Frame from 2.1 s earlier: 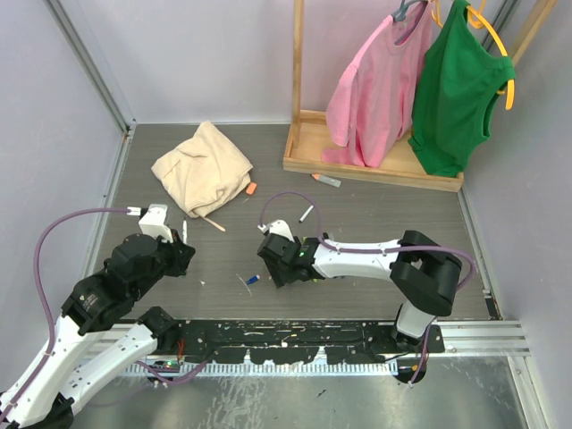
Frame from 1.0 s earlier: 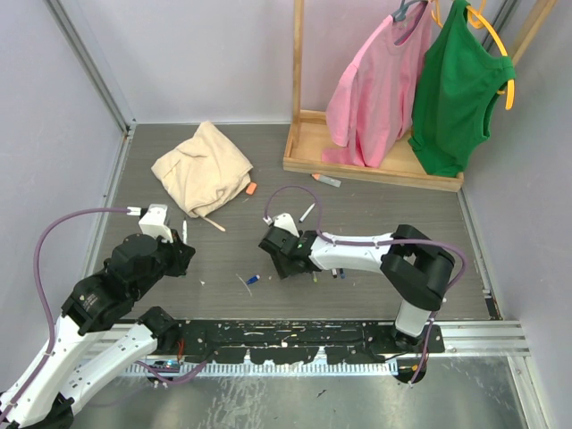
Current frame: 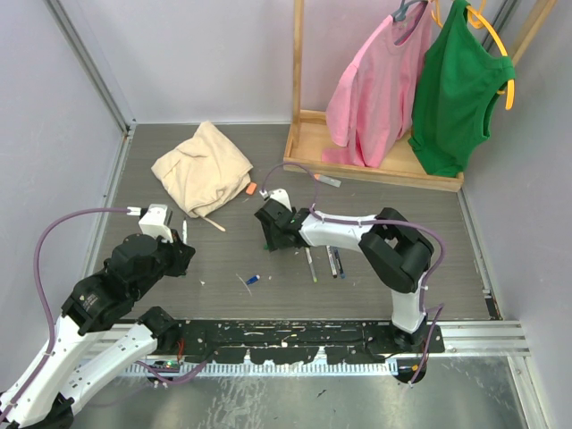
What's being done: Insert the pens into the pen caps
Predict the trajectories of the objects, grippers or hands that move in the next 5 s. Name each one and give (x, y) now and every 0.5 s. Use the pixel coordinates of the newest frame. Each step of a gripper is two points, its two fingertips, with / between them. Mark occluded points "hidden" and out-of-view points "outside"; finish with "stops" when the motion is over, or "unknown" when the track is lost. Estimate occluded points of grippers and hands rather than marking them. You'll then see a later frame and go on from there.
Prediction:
white pen with green end: (185, 243) (185, 243) (184, 243) (184, 243) (184, 243) (184, 243) (184, 243) (184, 243) (186, 246) (219, 244) (267, 247)
dark green pen cap: (269, 243) (269, 243) (269, 243) (271, 247) (273, 250) hidden hidden (276, 253) hidden (294, 217) (307, 201)
robot's left gripper: (189, 248)/(192, 249) (189, 248)/(192, 249) (188, 248)/(191, 249) (188, 248)/(191, 249) (188, 248)/(191, 249) (188, 248)/(191, 249) (188, 248)/(191, 249) (188, 248)/(191, 249) (191, 246)/(194, 247) (227, 239)/(229, 240) (276, 251)/(277, 252)
robot's right gripper: (275, 243)/(292, 238) (267, 234)/(284, 232) (264, 239)/(280, 239) (264, 244)/(273, 244) (270, 249)/(279, 245) (271, 253)/(279, 250) (270, 251)/(278, 247) (273, 250)/(276, 248) (276, 230)/(280, 228) (289, 216)/(291, 215) (308, 197)/(310, 197)

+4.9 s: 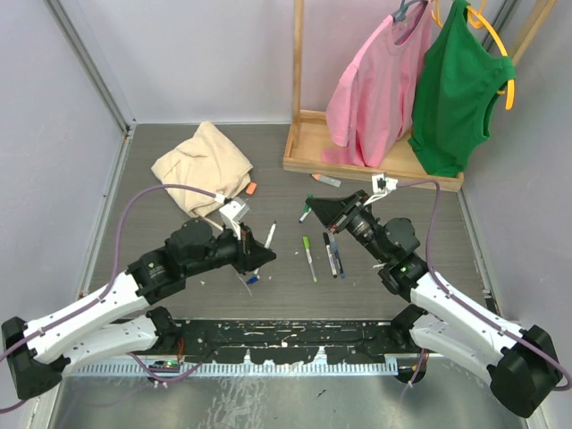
white pen with green end: (265, 248) (280, 239) (283, 237) (282, 237) (281, 236) (279, 237) (277, 237) (272, 235) stops
dark green pen cap: (307, 202) (302, 195) (297, 195) (293, 198) (289, 201) (286, 208) (282, 212) (277, 210) (276, 212) (277, 215) (278, 217)
robot's left gripper: (271, 250)/(273, 252) (291, 241)/(293, 243) (292, 241)/(294, 243) (291, 239)/(293, 241) (291, 239)/(293, 241) (289, 239)/(290, 241) (286, 238)/(287, 240) (282, 236)/(284, 237) stops
robot's right gripper: (308, 199)/(310, 198) (305, 190)/(305, 188) (299, 188)/(299, 186) (297, 192)/(297, 190) (290, 197)/(290, 195) (286, 204)/(286, 202) (283, 210)/(283, 208) (284, 222)/(285, 217) (291, 194)/(300, 188) (272, 201)/(283, 196) (272, 206)/(275, 205)

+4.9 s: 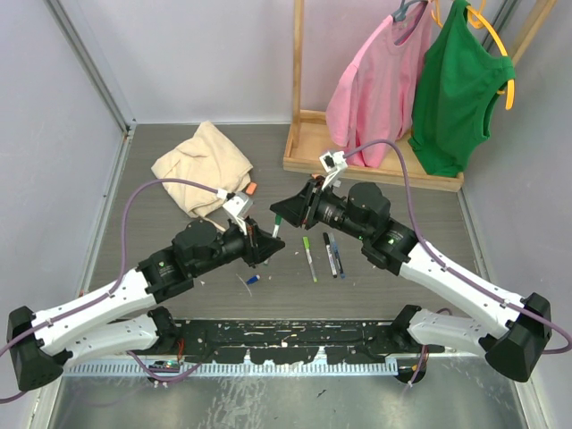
white pen with green end: (273, 238) (264, 242) (256, 247) (254, 249) (254, 247) (257, 241) (261, 235) (265, 230) (266, 230) (267, 231) (286, 242)
dark green pen cap: (279, 216) (270, 220) (262, 224) (260, 229) (258, 225) (261, 219) (264, 212) (267, 206) (268, 206) (270, 206) (285, 218)
robot's left gripper: (280, 240)/(282, 242) (275, 240)/(277, 242) (264, 244)/(266, 246) (262, 248)/(264, 250) (261, 245)/(263, 247) (266, 228)/(268, 230) (273, 230)/(275, 232) (274, 230)/(276, 232) (275, 230)/(277, 233) (270, 229)/(276, 235) (236, 224)/(250, 229)
robot's right gripper: (271, 206)/(275, 204) (268, 210)/(270, 209) (254, 217)/(257, 215) (250, 223)/(253, 222) (248, 219)/(252, 217) (252, 193)/(256, 191) (277, 194)/(289, 186) (269, 220)/(279, 211) (263, 220)/(269, 215) (266, 219)/(267, 219) (291, 222)/(292, 222)

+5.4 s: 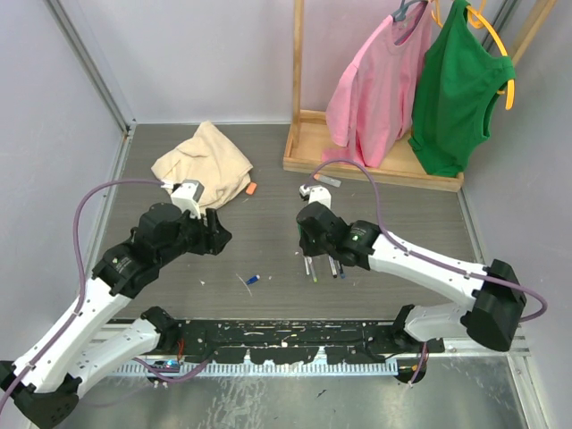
white pen with green end: (304, 253) (317, 256) (318, 259) stops
dark green pen cap: (299, 231) hidden hidden hidden (313, 243) stops
robot's left gripper: (211, 231)/(229, 234) (198, 237)/(219, 242) (194, 240)/(216, 245) (194, 240)/(216, 246) (194, 242)/(217, 247) (190, 240)/(214, 246) (185, 242)/(210, 248) stops
robot's right gripper: (304, 242)/(305, 242) (315, 249)/(316, 249) (317, 253)/(318, 253) (315, 255)/(321, 253) (310, 233)/(320, 231) (319, 217)/(331, 215) (312, 211)/(325, 210) (308, 201)/(322, 198) (321, 189)/(333, 181) (327, 182)/(338, 173) (326, 188)/(336, 179)

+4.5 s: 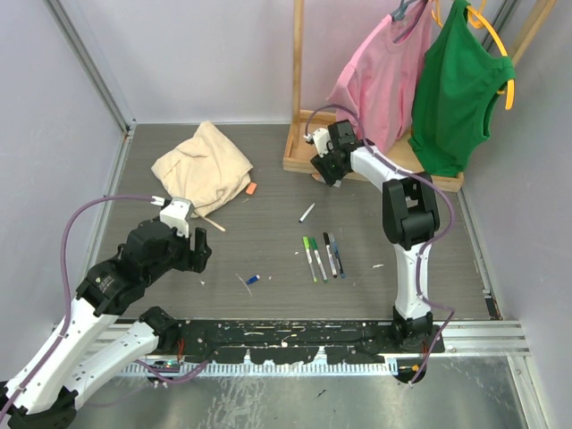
grey highlighter with orange tip: (326, 180) (326, 181) (325, 183) (308, 194) (276, 207) (251, 217) (237, 221) (227, 225) stops
robot's left gripper: (185, 243)/(210, 250) (186, 243)/(211, 250) (186, 243)/(211, 250) (179, 239)/(204, 246) (179, 228)/(203, 231) (193, 225)/(216, 224) (212, 225)/(231, 223) (225, 222)/(232, 221) (228, 222)/(231, 222) (229, 222)/(232, 222) (228, 225)/(236, 224)
robot's right gripper: (327, 182)/(338, 173) (326, 188)/(336, 180) (326, 189)/(332, 185) (306, 187)/(312, 183) (269, 217)/(275, 213) (240, 236)/(247, 232) (233, 235)/(239, 231) (226, 238)/(232, 233) (226, 240)/(235, 231) (230, 244)/(236, 238) (229, 241)/(235, 236)

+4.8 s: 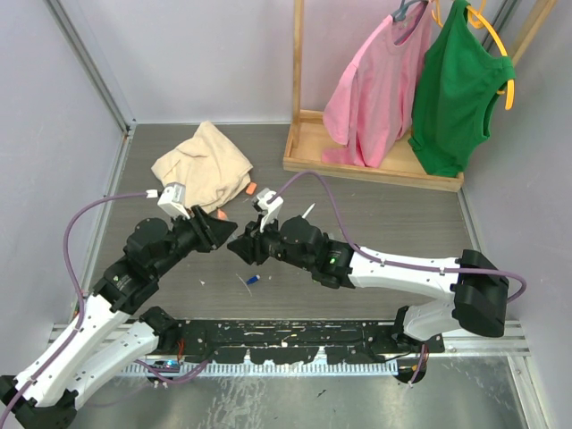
grey highlighter with orange tip: (228, 227) (227, 223) (226, 220) (225, 219) (221, 223) (202, 238) (188, 248) (186, 249) (186, 249) (188, 249) (191, 248)
orange highlighter cap: (251, 188) (251, 188) (251, 188) (251, 188) (251, 188) (251, 188) (251, 188) hidden hidden (259, 198) (267, 244)
robot's left gripper: (228, 224)/(235, 223) (232, 224)/(235, 223) (230, 223)/(237, 222) (229, 221)/(237, 221) (230, 223)/(233, 222) (204, 238)/(208, 238) (189, 249)/(193, 249) (188, 249)/(193, 250) (188, 249)/(192, 250) (189, 249)/(194, 250) (193, 248)/(198, 249)
robot's right gripper: (230, 244)/(235, 239) (228, 238)/(234, 234) (226, 238)/(232, 234) (224, 237)/(230, 235) (223, 238)/(233, 234) (251, 218)/(266, 212) (256, 196)/(272, 193) (246, 188)/(263, 185) (249, 190)/(260, 188) (257, 204)/(263, 201) (272, 247)/(275, 241)

